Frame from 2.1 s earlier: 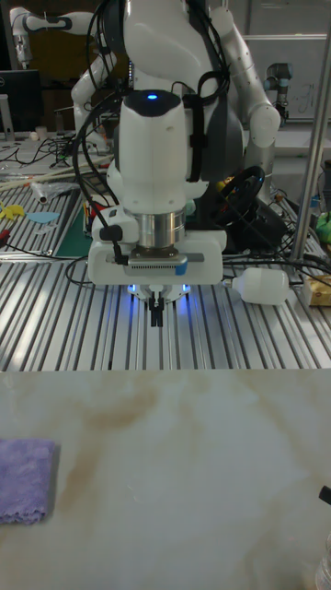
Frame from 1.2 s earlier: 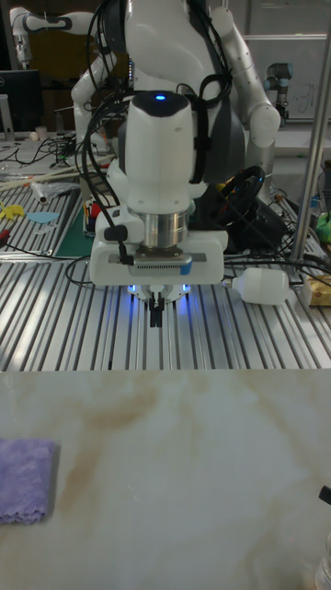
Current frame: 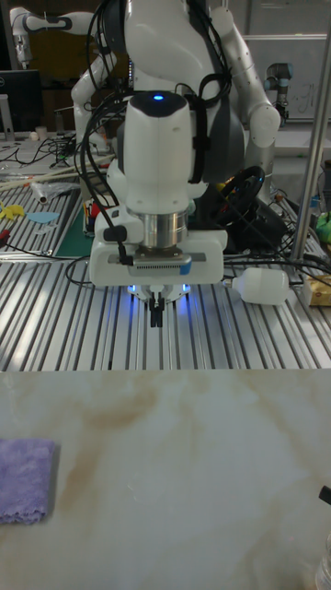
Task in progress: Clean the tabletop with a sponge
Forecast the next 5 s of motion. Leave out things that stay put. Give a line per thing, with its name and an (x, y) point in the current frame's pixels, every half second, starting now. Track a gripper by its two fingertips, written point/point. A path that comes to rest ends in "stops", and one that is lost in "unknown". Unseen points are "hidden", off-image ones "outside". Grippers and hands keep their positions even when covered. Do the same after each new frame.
robot gripper: (153, 327)/(160, 327) (153, 327)/(160, 327) (154, 328)/(160, 328) (154, 330)/(160, 330) (154, 332)/(160, 332) stops

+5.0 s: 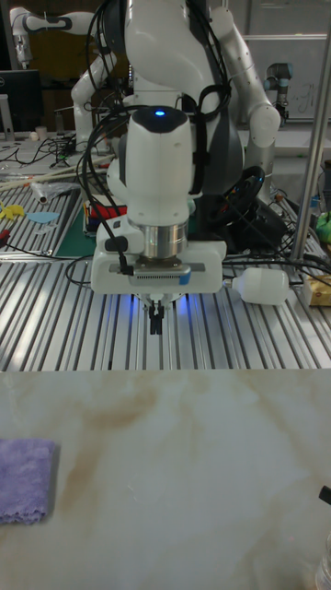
robot gripper: (153, 334)/(159, 334) (153, 334)/(159, 334) (153, 334)/(159, 334) (147, 339)/(154, 339) (144, 346)/(150, 346) (140, 353)/(146, 353) (141, 356)/(147, 356) (141, 360)/(147, 360) (141, 362)/(147, 362) stops

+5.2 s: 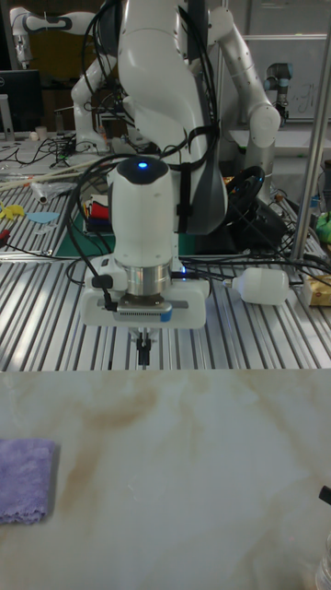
robot gripper: (141, 365)/(147, 365) (139, 367)/(145, 367) (136, 370)/(143, 370) (134, 373)/(140, 374) (137, 373)/(143, 373) (138, 373)/(144, 373) (134, 374)/(140, 375) (126, 378)/(132, 379) (122, 380)/(129, 381) (120, 381)/(126, 382) (118, 382)/(124, 383)

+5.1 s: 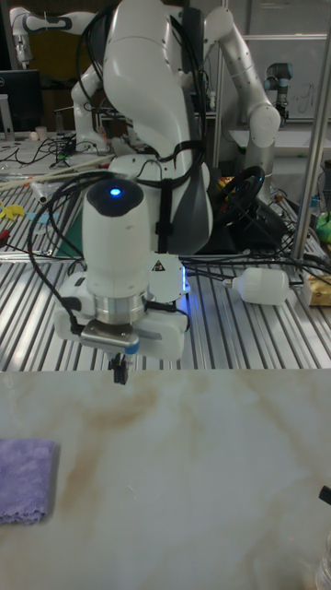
robot gripper: (117, 382)/(124, 384) (87, 403)/(93, 405) (60, 420)/(67, 423) (49, 424)/(64, 429) (39, 428)/(60, 435) (28, 432)/(56, 441) (17, 436)/(52, 447) (6, 440)/(48, 454) (0, 444)/(42, 459) (0, 453)/(25, 471) (0, 461)/(17, 480)

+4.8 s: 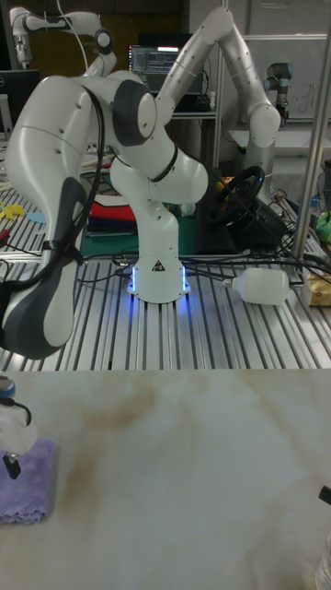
purple cloth: (21, 481) (21, 481) (21, 481) (21, 481) (21, 481) (21, 481) (21, 481) (20, 481) (18, 482) (15, 482) (13, 482)
robot gripper: (0, 459)/(15, 477) (0, 465)/(20, 485) (0, 470)/(24, 492) (0, 471)/(25, 494) (0, 470)/(26, 492) (0, 468)/(29, 490) (0, 471)/(26, 493) (0, 473)/(25, 494) (0, 475)/(21, 493) (0, 477)/(18, 492) (0, 480)/(15, 492)

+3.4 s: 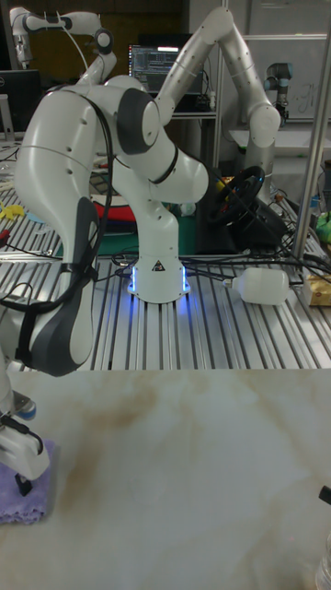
purple cloth: (21, 481) (18, 482) (16, 482) (13, 482) (11, 483) (8, 483) (9, 480) (11, 475) (32, 470) (59, 465) (85, 459)
robot gripper: (0, 472)/(25, 495) (0, 475)/(22, 494) (0, 477)/(19, 493) (0, 479)/(16, 492) (0, 482)/(12, 491) (0, 484)/(9, 490) (2, 480)/(10, 484) (5, 471)/(14, 476) (29, 463)/(38, 468) (58, 456)/(67, 461) (87, 448)/(96, 454)

